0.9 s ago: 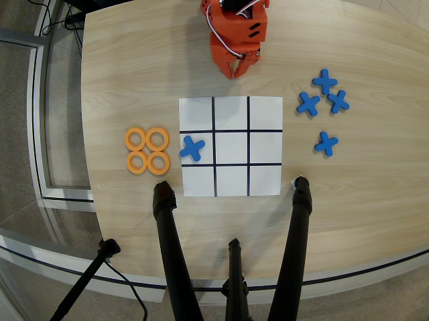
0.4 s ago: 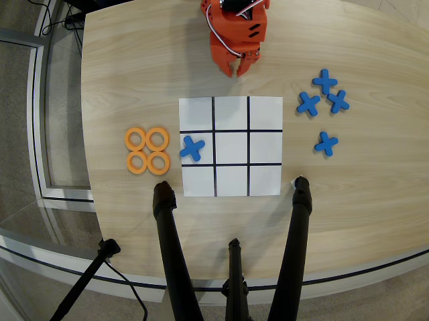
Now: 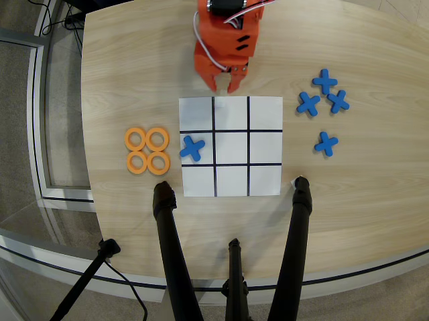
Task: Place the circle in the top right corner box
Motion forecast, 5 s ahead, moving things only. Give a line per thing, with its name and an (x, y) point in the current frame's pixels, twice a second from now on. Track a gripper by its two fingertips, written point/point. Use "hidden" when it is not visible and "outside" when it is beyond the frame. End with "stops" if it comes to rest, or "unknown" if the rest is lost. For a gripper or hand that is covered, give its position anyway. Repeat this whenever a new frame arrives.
orange ring: (157, 139) (157, 139) (157, 139) (157, 139) (157, 139) (157, 139) (155, 125) (150, 109) (143, 105) (182, 116) (195, 158)
gripper: (218, 89)/(227, 90) (175, 122)/(188, 128) (156, 137)/(168, 144) (156, 141)/(167, 147) (163, 138)/(174, 144) (166, 137)/(176, 143) (163, 128)/(174, 134) (162, 99)/(173, 105) (162, 96)/(164, 97) (198, 119)/(201, 120) (219, 173)/(222, 174)

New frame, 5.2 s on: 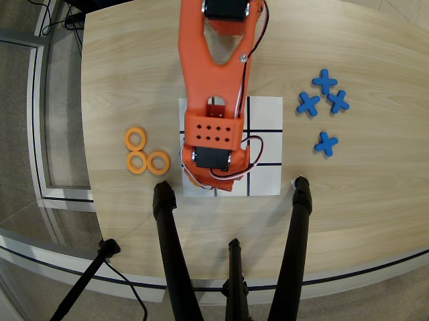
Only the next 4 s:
gripper: (212, 176)/(214, 176) (209, 184)/(211, 185) (205, 181)/(209, 183) (208, 182)/(213, 185) (196, 165)/(203, 168) (228, 79)/(235, 79) (218, 78)/(222, 79) (165, 17)/(165, 23) (165, 17)/(165, 23)

